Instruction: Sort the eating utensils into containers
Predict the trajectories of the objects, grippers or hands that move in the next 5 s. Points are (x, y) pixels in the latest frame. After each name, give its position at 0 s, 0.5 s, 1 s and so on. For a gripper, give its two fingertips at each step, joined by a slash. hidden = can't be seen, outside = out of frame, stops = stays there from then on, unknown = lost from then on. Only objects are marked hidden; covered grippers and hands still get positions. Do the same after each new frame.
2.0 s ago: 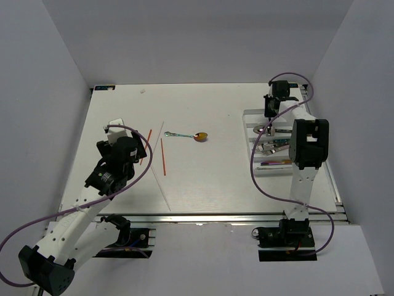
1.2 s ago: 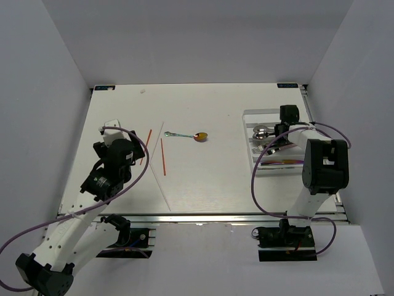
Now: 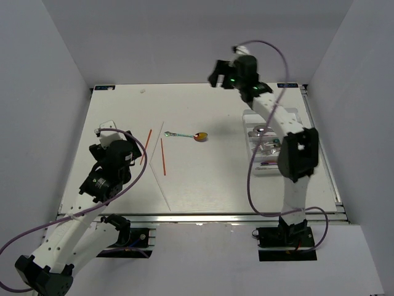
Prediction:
iridescent spoon with gold bowl: (187, 136) (187, 136) (187, 136) (190, 137) (206, 120) (276, 119) (281, 125) (281, 130) stops
robot's left gripper: (108, 152)/(130, 143) (106, 153)/(128, 144) (108, 152)/(130, 144) (108, 152)/(130, 144) (108, 152)/(130, 144) (108, 152)/(130, 144) (108, 152)/(130, 144) (110, 152)/(132, 144) (138, 156)/(156, 150) (146, 175)/(157, 169) (153, 173)/(153, 173)
robot's right gripper: (209, 80)/(225, 80) (183, 135)/(188, 126) (187, 139)/(189, 134) (188, 136)/(188, 136) (204, 124)/(204, 124) (276, 115)/(276, 115) (283, 122)/(283, 122) (275, 107)/(280, 123) (220, 122)/(238, 125) (223, 147)/(241, 148) (221, 151)/(238, 151)

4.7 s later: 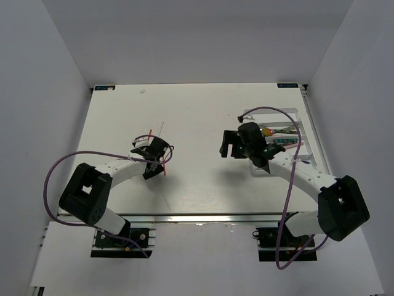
white chopstick: (160, 187) (165, 189) (173, 181) (168, 176) hidden (133, 162) stops
robot's left gripper: (149, 175)/(156, 171) (153, 177)/(153, 177) (168, 163)/(168, 163) (178, 158)/(178, 158) (159, 148)/(167, 144) (138, 149)/(155, 144) (146, 141)/(163, 144) (159, 142)/(173, 146) (163, 160)/(180, 160) (143, 141)/(158, 146) (148, 144)/(154, 148)
robot's right gripper: (221, 150)/(238, 150) (215, 154)/(231, 153) (185, 177)/(193, 175) (174, 174)/(179, 173) (185, 159)/(186, 159) (188, 148)/(204, 149) (196, 157)/(211, 155) (198, 166)/(213, 163) (210, 160)/(226, 158) (209, 165)/(224, 162) (207, 168)/(221, 164)

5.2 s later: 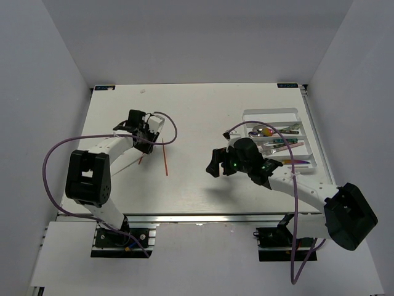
white chopstick: (133, 162) (133, 162) (138, 166) (138, 166) (138, 166) (139, 167) (140, 165) (151, 155) (177, 139) (184, 141) (254, 120)
robot's left gripper: (146, 148)/(152, 151) (147, 152)/(151, 154) (148, 152)/(150, 153) (147, 143)/(149, 144) (149, 150)/(154, 152) (150, 151)/(153, 152) (150, 149)/(151, 149) (155, 129)/(156, 129) (177, 122)/(178, 121) (176, 121)/(182, 119) (128, 126)/(146, 116)
robot's right gripper: (206, 169)/(220, 165) (206, 169)/(220, 165) (206, 169)/(220, 165) (206, 169)/(220, 165) (206, 169)/(220, 165) (206, 169)/(220, 165) (206, 169)/(221, 165) (198, 171)/(209, 166) (178, 150)/(186, 147) (173, 140)/(173, 140) (261, 114)/(261, 114)

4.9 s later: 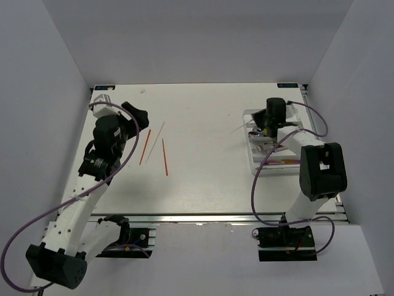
white chopstick: (252, 121) (266, 114) (268, 114) stops
orange chopstick: (165, 157) (165, 157) (165, 157) (165, 157) (165, 157) (167, 160) (171, 167) (184, 158) (191, 154) (245, 117) (268, 115)
robot's left gripper: (129, 122)/(147, 112) (149, 147)/(167, 143) (149, 144)/(167, 141) (154, 141)/(172, 137) (161, 156)/(170, 155) (166, 164)/(168, 164) (172, 169)/(172, 169) (184, 161)/(184, 161) (191, 159)/(191, 159) (157, 139)/(177, 136) (149, 139)/(171, 138)
robot's right gripper: (251, 115)/(251, 116) (274, 111)/(274, 111) (276, 106)/(276, 116) (262, 79)/(274, 93) (241, 117)/(257, 122) (238, 116)/(253, 120) (217, 126)/(228, 129) (190, 146)/(200, 151) (186, 148)/(186, 148) (249, 114)/(249, 114) (276, 114)/(276, 114)

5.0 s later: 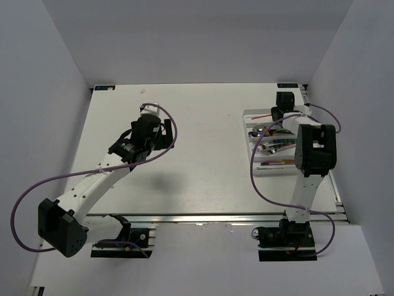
white chopstick: hidden (155, 142) (155, 142) (155, 142) (157, 143) (177, 161) (192, 149) (206, 139) (258, 118) (268, 115) (271, 116)
robot's left gripper: (149, 139)/(170, 138) (149, 132)/(169, 132) (154, 127)/(168, 129) (155, 130)/(163, 131) (162, 131)/(162, 131) (177, 143)/(177, 143) (191, 131)/(191, 131) (178, 126)/(193, 119) (141, 121)/(162, 117) (138, 130)/(159, 127) (138, 132)/(160, 130)
robot's right gripper: (276, 114)/(276, 114) (278, 102)/(280, 118) (259, 87)/(270, 97) (242, 121)/(255, 127) (236, 121)/(249, 126) (203, 147)/(211, 149) (190, 146)/(197, 147) (196, 134)/(197, 134) (264, 112)/(264, 112) (275, 112)/(275, 113) (281, 108)/(281, 113)

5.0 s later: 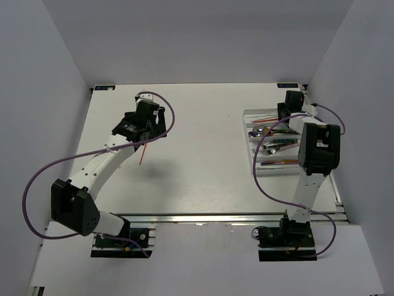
orange chopstick: (145, 147) (145, 147) (145, 147) (145, 143) (153, 145) (176, 155) (195, 144) (218, 130) (260, 113) (269, 111) (267, 113)
robot's left gripper: (138, 132)/(160, 131) (132, 139)/(151, 137) (137, 145)/(150, 144) (145, 138)/(146, 138) (152, 142)/(152, 142) (176, 147)/(176, 147) (186, 146)/(186, 146) (167, 130)/(183, 126) (128, 149)/(149, 145) (127, 154)/(148, 152) (115, 145)/(136, 138)
robot's right gripper: (280, 107)/(281, 113) (282, 95)/(284, 110) (269, 104)/(276, 116) (263, 109)/(272, 119) (246, 116)/(255, 124) (200, 133)/(207, 140) (182, 134)/(187, 138) (202, 125)/(203, 125) (281, 105)/(281, 106) (285, 104)/(285, 112) (287, 92)/(293, 107)

